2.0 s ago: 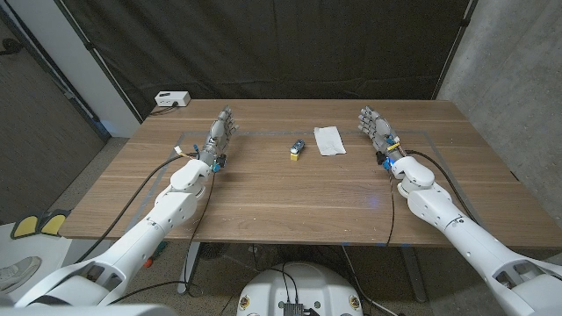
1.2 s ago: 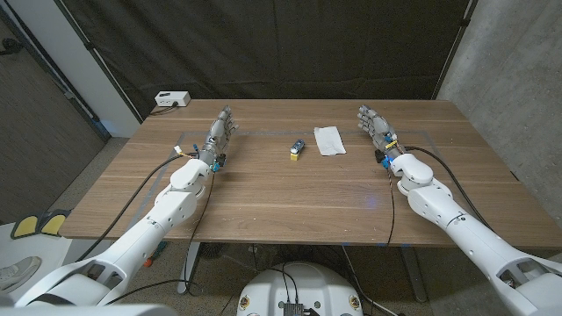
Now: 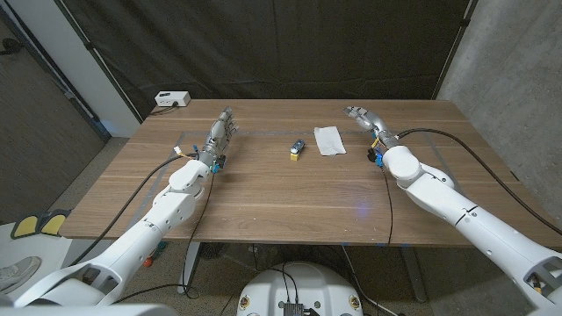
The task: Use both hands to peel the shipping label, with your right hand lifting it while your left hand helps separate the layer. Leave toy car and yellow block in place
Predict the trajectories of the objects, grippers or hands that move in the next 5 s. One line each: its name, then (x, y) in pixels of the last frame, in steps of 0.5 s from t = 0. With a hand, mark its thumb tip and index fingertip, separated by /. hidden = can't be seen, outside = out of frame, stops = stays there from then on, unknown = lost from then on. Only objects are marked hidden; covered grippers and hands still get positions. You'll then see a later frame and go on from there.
right hand: (350, 111)/(345, 109) (343, 114)/(338, 112) (335, 119)/(332, 117) (329, 124)/(332, 121) (328, 129)/(334, 126) (327, 133)/(335, 131) (326, 138)/(336, 135) (326, 142)/(337, 140) (328, 146)/(337, 144) (331, 149)/(338, 148) (333, 150)/(338, 149)

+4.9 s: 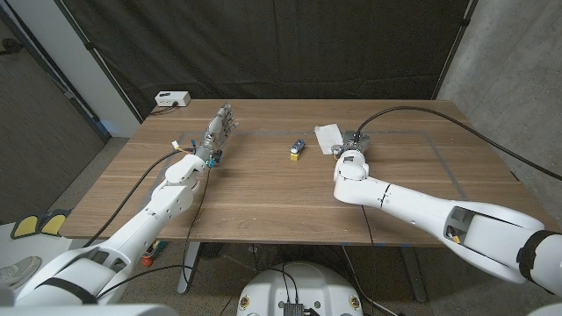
white shipping label: (329, 139) (327, 138) (324, 137) (323, 130) (321, 121) (316, 116) (311, 112) (304, 110) (299, 107) (296, 105) (294, 104)
left hand: (226, 108)/(229, 104) (226, 108)/(230, 103) (227, 107)/(231, 102) (234, 108)/(239, 103) (242, 106)/(249, 102) (253, 105)/(257, 99) (263, 106)/(263, 97) (269, 105)/(269, 97) (272, 105)/(272, 97) (276, 105)/(276, 97) (278, 105)/(277, 97)
right hand: (333, 150)/(338, 149) (334, 151)/(338, 149) (336, 152)/(338, 149) (336, 147)/(337, 142) (335, 139)/(334, 134) (331, 134)/(330, 128) (326, 129)/(325, 123) (320, 126)/(318, 120) (315, 122)/(314, 116) (312, 119)/(311, 113) (310, 117)/(310, 111)

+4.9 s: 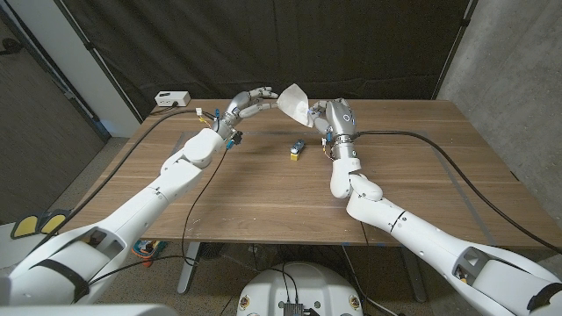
white shipping label: (294, 104) (293, 104) (292, 104) (292, 103) (287, 98) (283, 97) (286, 98) (289, 99) (292, 100) (294, 99) (297, 98)
left hand: (278, 105)/(278, 97) (278, 105)/(277, 97) (276, 103)/(275, 98) (274, 102)/(273, 98) (267, 100)/(265, 97) (263, 100)/(261, 97) (267, 101)/(266, 97) (272, 101)/(270, 98) (277, 102)/(275, 98) (279, 102)/(277, 97) (282, 102)/(280, 97)
right hand: (310, 118)/(310, 111) (308, 116)/(309, 111) (309, 114)/(310, 109) (311, 112)/(318, 96) (313, 104)/(323, 93) (314, 100)/(320, 97) (307, 104)/(310, 101) (300, 107)/(304, 103) (295, 110)/(299, 104) (292, 109)/(299, 105) (289, 106)/(296, 104)

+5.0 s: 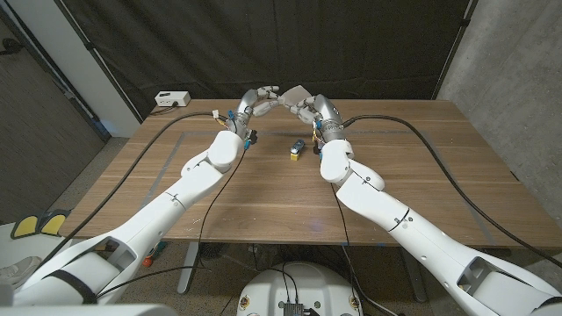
left hand: (282, 102)/(280, 97) (285, 102)/(283, 98) (286, 103)/(285, 98) (287, 103)/(288, 98) (291, 104)/(290, 98) (292, 102)/(290, 98) (289, 102)/(287, 97) (287, 101)/(286, 96) (288, 99)/(288, 95) (291, 98)/(290, 93) (292, 97)/(292, 92)
right hand: (289, 106)/(296, 104) (288, 105)/(294, 102) (288, 103)/(293, 101) (289, 103)/(294, 100) (292, 102)/(296, 99) (293, 101)/(297, 96) (292, 100)/(295, 96) (291, 100)/(295, 95) (295, 99)/(300, 93) (301, 99)/(305, 93) (305, 100)/(308, 95)

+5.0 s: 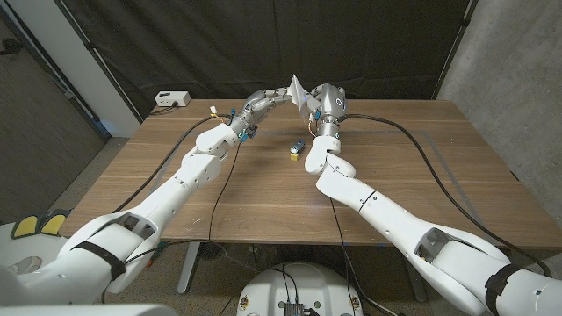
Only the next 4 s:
right hand: (305, 100)/(308, 95) (309, 101)/(312, 96) (313, 103)/(315, 98) (316, 105)/(319, 101) (318, 108)/(322, 103) (321, 110)/(325, 106) (323, 113)/(327, 110) (322, 115)/(328, 111) (320, 100)/(337, 106)

